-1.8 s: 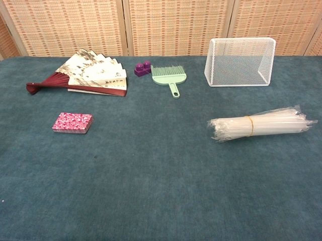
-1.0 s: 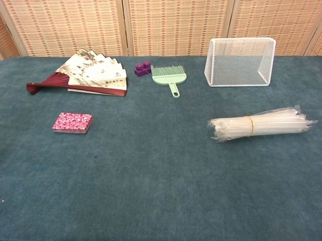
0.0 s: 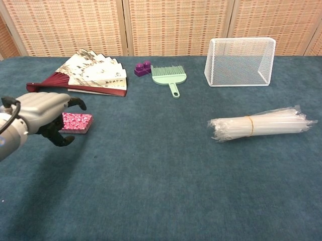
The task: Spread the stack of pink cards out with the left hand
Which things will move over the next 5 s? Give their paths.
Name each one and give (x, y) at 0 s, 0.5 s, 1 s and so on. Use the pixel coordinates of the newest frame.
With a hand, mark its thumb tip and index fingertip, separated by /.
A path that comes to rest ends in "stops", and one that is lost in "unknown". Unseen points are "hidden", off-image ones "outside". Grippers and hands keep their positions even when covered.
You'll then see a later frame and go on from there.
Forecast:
pink patterned cards: (73, 122) (73, 122) (73, 122) (73, 122) (73, 122) (73, 122) (74, 121) (69, 117) (41, 112) (15, 118) (13, 123)
left hand: (72, 138)/(85, 109) (73, 137)/(82, 110) (73, 136)/(79, 111) (73, 136)/(77, 111) (72, 135)/(76, 112) (73, 135)/(78, 113) (75, 133)/(80, 113) (71, 129)/(76, 109) (42, 123)/(49, 104) (17, 129)/(24, 111) (19, 136)/(28, 109)

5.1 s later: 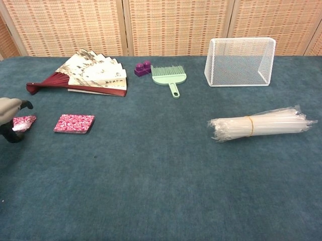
pink patterned cards: (74, 123) (74, 123) (74, 123) (74, 123) (74, 123) (74, 123) (74, 123) (75, 124) (72, 123) (65, 121) (12, 139)
left hand: (22, 137)/(31, 108) (62, 136)/(71, 109) (75, 136)/(83, 110) (72, 136)/(80, 111) (72, 136)/(80, 112) (70, 136)/(78, 114) (71, 136)/(80, 115) (74, 134)/(81, 116) (72, 133)/(80, 116) (64, 132)/(72, 113) (12, 151)/(23, 129)

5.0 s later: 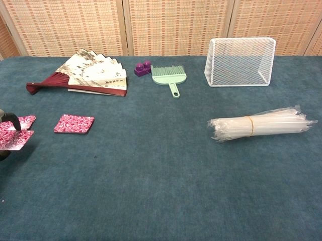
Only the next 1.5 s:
pink patterned cards: (9, 140) (10, 148) (13, 149) (13, 149)
left hand: (9, 152)/(19, 130) (10, 160)/(21, 138) (10, 160)/(21, 136) (12, 131)/(22, 102)

